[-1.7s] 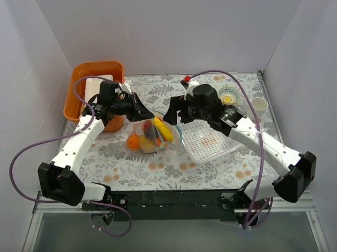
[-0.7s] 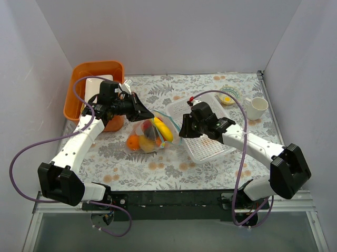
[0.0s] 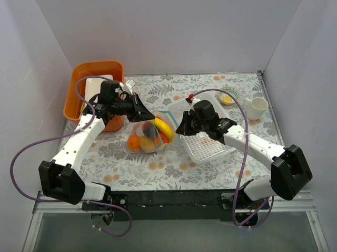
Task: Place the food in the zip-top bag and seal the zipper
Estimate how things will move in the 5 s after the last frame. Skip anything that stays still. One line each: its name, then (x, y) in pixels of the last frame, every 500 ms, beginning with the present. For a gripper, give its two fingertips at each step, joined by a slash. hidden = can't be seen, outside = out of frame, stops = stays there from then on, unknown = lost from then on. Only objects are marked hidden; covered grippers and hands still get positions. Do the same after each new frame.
clear zip-top bag of fruit: (154, 133) (157, 133) (161, 133) (165, 135) (168, 136) (169, 136) stops
robot's left gripper: (155, 117)/(155, 117) (156, 119)/(156, 119) (165, 127)/(167, 125) (158, 127)/(169, 120) (160, 157)/(166, 146) (166, 168)/(172, 161) (170, 163)/(174, 158) (175, 156)/(176, 155) (176, 155)/(176, 154) (180, 151)/(180, 151) (179, 152)/(180, 152)
robot's right gripper: (177, 131)/(177, 131) (167, 118)/(167, 118) (166, 115)/(166, 115) (181, 119)/(181, 119) (190, 129)/(190, 129) (191, 130)/(191, 130) (191, 129)/(191, 129) (190, 130)/(190, 130) (192, 124)/(198, 125) (183, 150)/(188, 150) (181, 157)/(186, 156)

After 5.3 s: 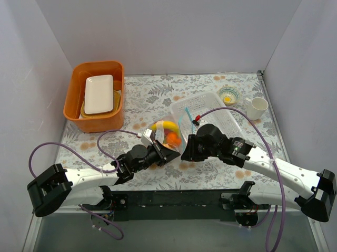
robot's left gripper: (179, 153)/(180, 153) (179, 153)/(180, 153) (179, 153)/(180, 152) (181, 154)/(181, 154) (179, 157)/(180, 157) (175, 161)/(178, 157) (176, 160)/(178, 157) (177, 160)/(179, 157) (179, 158)/(179, 158) (175, 156)/(175, 156) (172, 158)/(173, 158)

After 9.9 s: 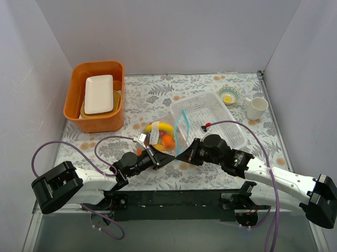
clear zip-top bag of fruit: (164, 136) (163, 137) (163, 138) (164, 138) (165, 139) (167, 141) (169, 144) (169, 147) (168, 150) stops
robot's left gripper: (175, 157)/(175, 156) (174, 158)/(174, 158) (173, 161)/(173, 161) (176, 163)/(176, 162) (180, 164)/(180, 164) (179, 163)/(179, 163) (178, 166)/(178, 166) (170, 169)/(170, 169) (171, 176)/(171, 176) (174, 177)/(174, 177) (170, 184)/(172, 183)
robot's right gripper: (177, 157)/(177, 157) (178, 158)/(178, 158) (178, 157)/(178, 157) (179, 156)/(179, 156) (182, 154)/(182, 154) (186, 151)/(186, 151) (191, 145)/(191, 145) (194, 135)/(194, 135) (196, 129)/(196, 129) (195, 126)/(195, 126) (196, 123)/(196, 123)

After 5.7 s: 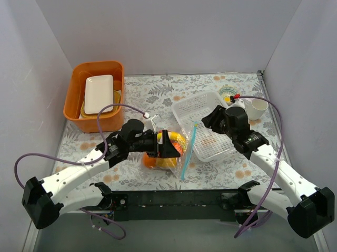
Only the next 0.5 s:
robot's left gripper: (168, 153)/(180, 154) (165, 121)/(180, 120)
robot's right gripper: (203, 119)/(210, 122) (220, 113)/(228, 116)

